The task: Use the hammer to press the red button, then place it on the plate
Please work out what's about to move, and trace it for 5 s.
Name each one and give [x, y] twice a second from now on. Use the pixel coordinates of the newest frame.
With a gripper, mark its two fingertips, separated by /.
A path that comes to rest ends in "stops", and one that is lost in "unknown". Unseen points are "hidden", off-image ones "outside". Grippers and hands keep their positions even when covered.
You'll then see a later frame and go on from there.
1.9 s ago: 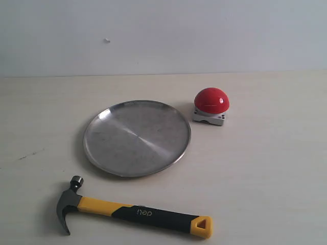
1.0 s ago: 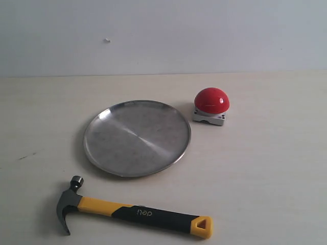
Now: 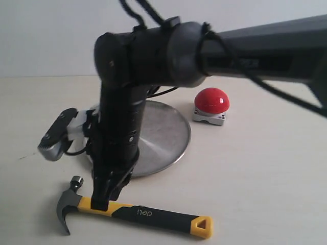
yellow and black claw hammer: [131, 211] [131, 211] [131, 211] [131, 211] [131, 209] [132, 207] [97, 107] [152, 67] [179, 66] [164, 71] [156, 71]
robot's right gripper: [113, 195]/[115, 187] [91, 220]/[100, 191] [97, 221]/[104, 193] [98, 222]/[105, 194] [101, 218]/[106, 199] [100, 213]/[105, 197] [49, 99]/[62, 82] [94, 23]/[112, 6] [171, 34]/[188, 26] [152, 49]/[162, 44] [140, 43]/[147, 37]

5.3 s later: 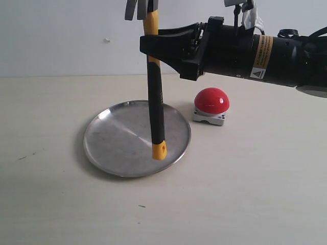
yellow and black claw hammer: [154, 70] [153, 69] [160, 70] [162, 70] [163, 69] [163, 69] [163, 69] [163, 68] [163, 67] [162, 65] [159, 66]
robot's left gripper: outside outside [52, 78]/[52, 78] [113, 85]/[126, 92] [131, 90]/[158, 102] [143, 87]/[170, 99] [169, 102]/[198, 121] [174, 108]/[185, 114] [174, 106]/[183, 111] [170, 104]/[180, 107] [160, 91]/[170, 93]
robot's right gripper: [140, 42]/[147, 37] [141, 38]/[148, 34] [150, 40]/[159, 38] [150, 38]/[160, 37] [151, 37]/[160, 36] [153, 38]/[162, 38] [153, 37]/[162, 37] [153, 37]/[162, 37] [154, 35]/[163, 35] [148, 27]/[169, 29] [148, 36]/[169, 41]

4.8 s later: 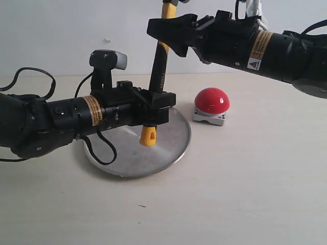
yellow and black claw hammer: [160, 61] [156, 74] [151, 88] [182, 82] [176, 103] [177, 104] [181, 103] [174, 51] [163, 38] [174, 115] [160, 114]
robot's left gripper: [167, 96]/[176, 98] [154, 98]/[163, 101] [145, 110]/[155, 113] [169, 103]/[179, 108] [162, 123]/[172, 128] [166, 121]/[176, 127] [175, 126]/[185, 131] [174, 52]/[187, 57] [167, 0]/[181, 4] [168, 139]/[177, 144] [171, 83]/[181, 88]
robot's right gripper: [147, 27]/[169, 32] [173, 34]/[201, 36] outside [310, 38]/[317, 36] [324, 94]/[324, 94] [325, 93]/[325, 93] [325, 93]/[325, 93] [325, 93]/[325, 93] [324, 93]/[325, 93] [321, 91]/[321, 91] [319, 91]/[320, 91]

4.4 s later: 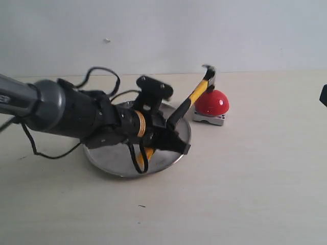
yellow and black claw hammer: [177, 115] [163, 114] [149, 113] [134, 112] [138, 131] [133, 132] [134, 131] [138, 140] [139, 146] stops
red dome button on grey base: [211, 107] [213, 107] [215, 106] stops
round steel plate: [137, 138] [138, 141] [138, 143] [139, 145] [139, 145] [139, 145] [139, 145] [138, 142] stops
robot's left gripper: [171, 125]/[180, 130] [171, 99]/[181, 104] [154, 102]/[164, 104] [137, 135]/[147, 133] [141, 152]/[150, 150] [139, 153]/[148, 149] [139, 152]/[148, 148] [137, 151]/[149, 148] [132, 144]/[156, 136] [119, 97]/[119, 97] [99, 97]/[100, 98]
robot's right gripper: [323, 92]/[323, 92] [319, 91]/[320, 91] [319, 91]/[320, 91] [319, 91]/[320, 91] [319, 90]/[319, 90] [318, 90]/[318, 90] [318, 90]/[318, 90] [318, 90]/[318, 90] [318, 90]/[318, 90] [326, 94]/[326, 94] outside

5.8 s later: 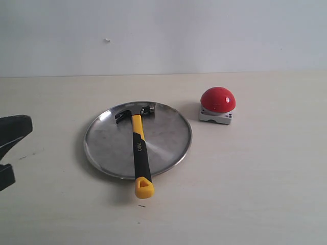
robot's left gripper: [29, 123]/[29, 123] outside outside outside outside outside outside stops

